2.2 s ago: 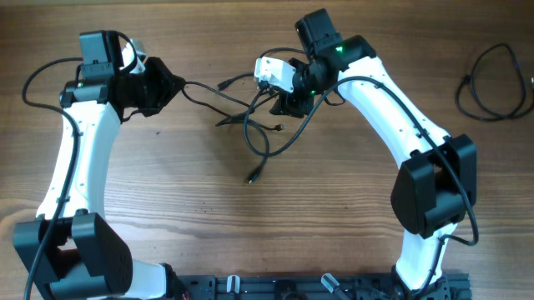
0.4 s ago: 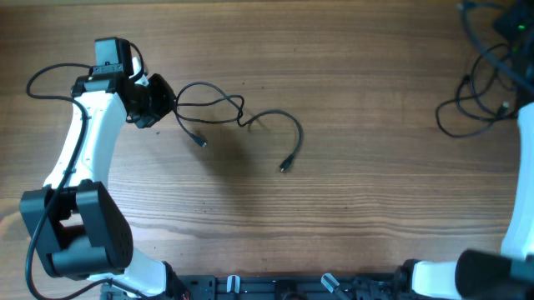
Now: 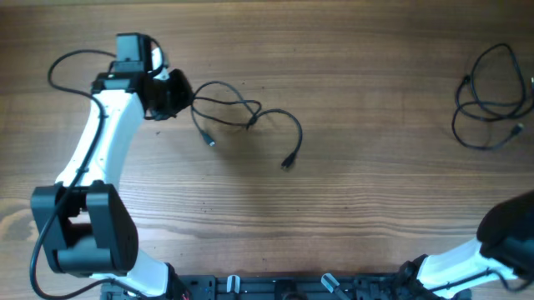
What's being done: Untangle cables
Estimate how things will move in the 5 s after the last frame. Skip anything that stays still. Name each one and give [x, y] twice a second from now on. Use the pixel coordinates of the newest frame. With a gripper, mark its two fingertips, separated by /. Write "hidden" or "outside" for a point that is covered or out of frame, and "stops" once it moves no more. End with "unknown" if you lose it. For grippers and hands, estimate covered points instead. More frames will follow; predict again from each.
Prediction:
black USB cable: [245, 119] [265, 113] [264, 87] [273, 130] [274, 127] [273, 127] [270, 127] [269, 118] [273, 114] [278, 124] [275, 126]
black USB cable: [491, 118] [477, 80] stops
robot's left gripper: [194, 97]/[194, 97] [227, 82]/[227, 82] [223, 44]/[223, 43] [234, 96]/[268, 87] [159, 102]/[192, 79] [156, 106]/[189, 82] stops
robot's right gripper: outside [495, 1]/[513, 30] [396, 15]/[424, 25] [351, 44]/[386, 45] [301, 96]/[324, 97] [290, 133]/[305, 134] [277, 146]/[287, 146] [282, 140]/[282, 140] [405, 9]/[406, 9] [315, 80]/[336, 85] [288, 130]/[307, 132]

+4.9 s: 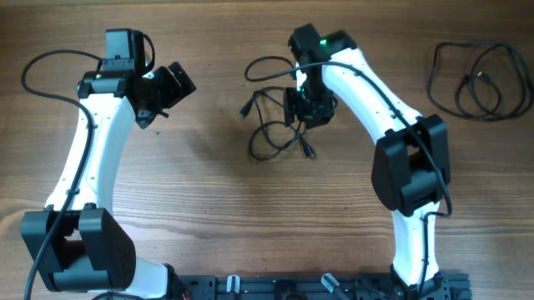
black USB cable: [278, 124] [266, 135] [317, 73] [465, 121] [499, 149] [500, 153] stops
robot's right gripper: [287, 125]/[306, 127] [284, 144]/[290, 146] [346, 65]/[346, 65] outside outside [445, 33]/[477, 57] [391, 38]/[435, 30] [367, 103]/[419, 71] [358, 163]/[406, 138] [351, 172]/[394, 148] [350, 173]/[392, 149]

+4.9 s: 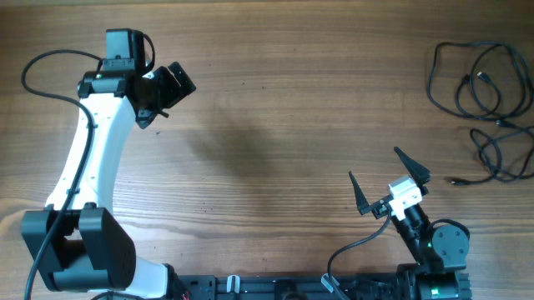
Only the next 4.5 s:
robot's left gripper: [158, 110]/[190, 86] [158, 110]/[190, 86] [158, 105]/[192, 82] [113, 91]/[160, 81] [131, 140]/[176, 140] [131, 152]/[177, 150] [140, 160]/[183, 158] stops

